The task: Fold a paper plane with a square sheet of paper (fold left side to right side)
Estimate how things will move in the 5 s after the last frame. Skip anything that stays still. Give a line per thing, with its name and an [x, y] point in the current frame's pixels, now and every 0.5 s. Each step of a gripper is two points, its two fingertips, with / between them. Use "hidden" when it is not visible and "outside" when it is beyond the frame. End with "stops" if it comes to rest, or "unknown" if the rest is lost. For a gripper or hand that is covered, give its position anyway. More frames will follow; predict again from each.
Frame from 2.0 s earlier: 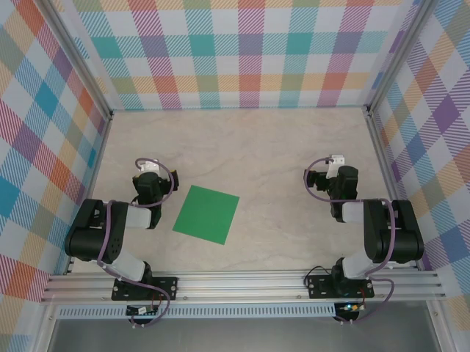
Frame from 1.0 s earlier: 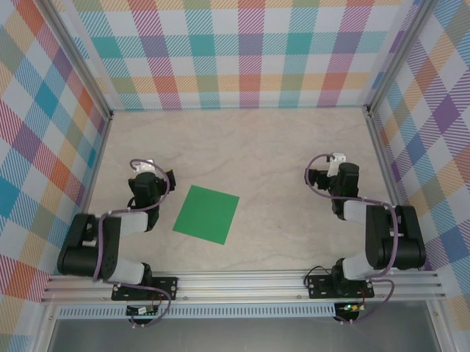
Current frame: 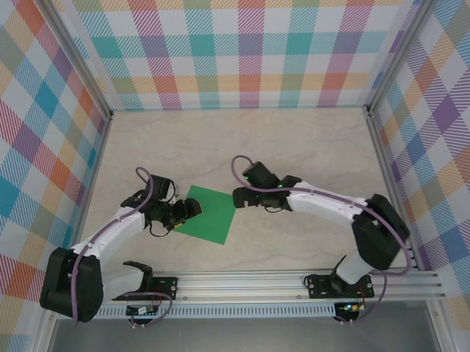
green square paper sheet: [207, 214] [207, 214] [207, 214] [204, 213] [214, 208] [256, 170] [247, 167] [249, 171] [250, 175] [240, 198] [239, 194]
robot's left gripper: [185, 221]/[200, 212] [187, 223]/[202, 216] [186, 224]/[201, 217] [187, 223]/[201, 216] [180, 205]/[198, 197] [189, 179]/[204, 175] [212, 161]/[219, 167] [223, 163]/[223, 163] [227, 172]/[227, 172] [220, 191]/[220, 191] [220, 188]/[220, 188]
robot's right gripper: [240, 197]/[265, 194] [221, 197]/[245, 193] [213, 207]/[237, 202] [209, 211]/[223, 207] [217, 206]/[222, 206] [253, 173]/[256, 172] [257, 171]/[258, 168] [263, 171]/[268, 166] [288, 176]/[315, 176] [268, 193]/[280, 196] [253, 188]/[257, 189]

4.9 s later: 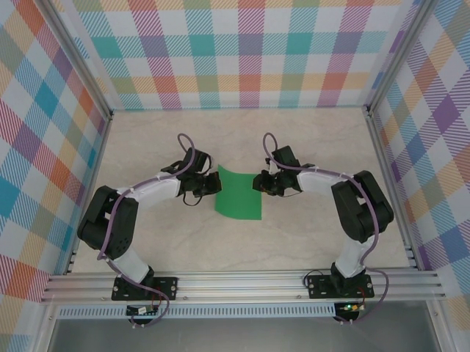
green square paper sheet: [239, 194] [243, 195] [247, 194] stops
robot's left gripper: [220, 188]/[220, 188] [222, 189]/[230, 186] [240, 186]/[250, 182] [243, 187]/[248, 185] [244, 187]/[247, 186] [236, 187]/[242, 185] [230, 195]/[241, 191] [236, 195]/[246, 191] stops
robot's right gripper: [253, 187]/[258, 189] [255, 191]/[258, 192] [254, 191]/[258, 193] [257, 180]/[265, 184] [249, 182]/[255, 185] [254, 185]/[254, 186] [260, 188]/[260, 188] [260, 190]/[260, 191] [259, 188]/[267, 190] [271, 194]/[274, 195] [272, 199]/[274, 199]

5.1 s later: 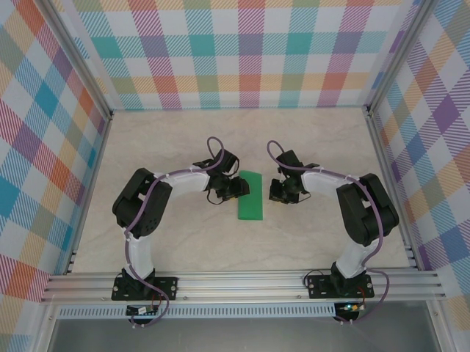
robot's left gripper: [238, 197]/[247, 194] [238, 197]/[247, 194] [238, 197]/[247, 194] [238, 197]/[248, 194] [238, 197]/[248, 194] [238, 197]/[248, 194] [238, 197]/[248, 194] [235, 189]/[249, 186] [252, 189]/[257, 187] [245, 198]/[250, 198] [243, 199]/[247, 198]
robot's right gripper: [272, 199]/[274, 199] [272, 199]/[274, 199] [272, 199]/[274, 199] [272, 199]/[274, 199] [269, 196]/[269, 196] [261, 196]/[261, 196] [259, 199]/[260, 199] stops

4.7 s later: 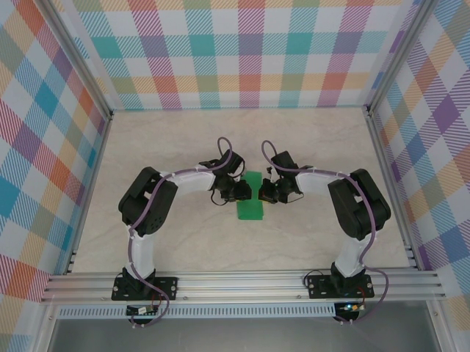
robot's left gripper: [244, 199]/[249, 198] [238, 199]/[242, 198] [232, 194]/[236, 193] [245, 204]/[249, 204] [242, 210]/[246, 210] [233, 224]/[237, 224] [243, 204]/[246, 204] [245, 209]/[248, 209] stops
robot's right gripper: [260, 200]/[260, 200] [260, 200]/[260, 200] [260, 200]/[260, 200] [260, 200]/[260, 200] [260, 200]/[260, 200] [260, 200]/[260, 200] [260, 200]/[260, 200] [260, 200]/[260, 200] [262, 199]/[262, 199] [260, 214]/[260, 214] [261, 216]/[261, 216]

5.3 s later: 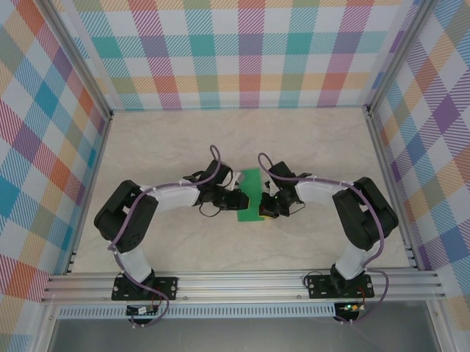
robot's left gripper: [245, 207]/[249, 207] [245, 215]/[248, 215] [243, 220]/[246, 220] [241, 219]/[244, 219] [248, 209]/[251, 209] [242, 199]/[245, 199] [245, 191]/[248, 190] [247, 183]/[250, 182] [249, 176]/[252, 176] [249, 176]/[253, 175] [244, 160]/[247, 160]

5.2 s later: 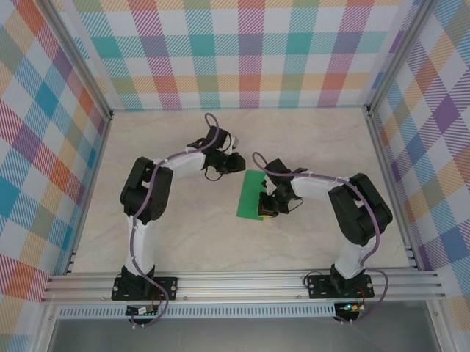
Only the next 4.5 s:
robot's left gripper: [242, 169]/[245, 168] [256, 190]/[259, 190] [253, 191]/[257, 191] [253, 182]/[256, 182] [253, 178]/[256, 178] [253, 170]/[256, 169] [239, 160]/[244, 159] [224, 170]/[230, 169] [232, 198]/[238, 196] [242, 198]/[245, 197]
robot's right gripper: [261, 216]/[261, 216] [261, 216]/[261, 216] [261, 216]/[261, 216] [261, 216]/[261, 216] [261, 216]/[261, 216] [261, 216]/[261, 216] [260, 215]/[260, 215] [260, 199]/[270, 199] [267, 201]/[280, 205] [264, 198]/[266, 199]

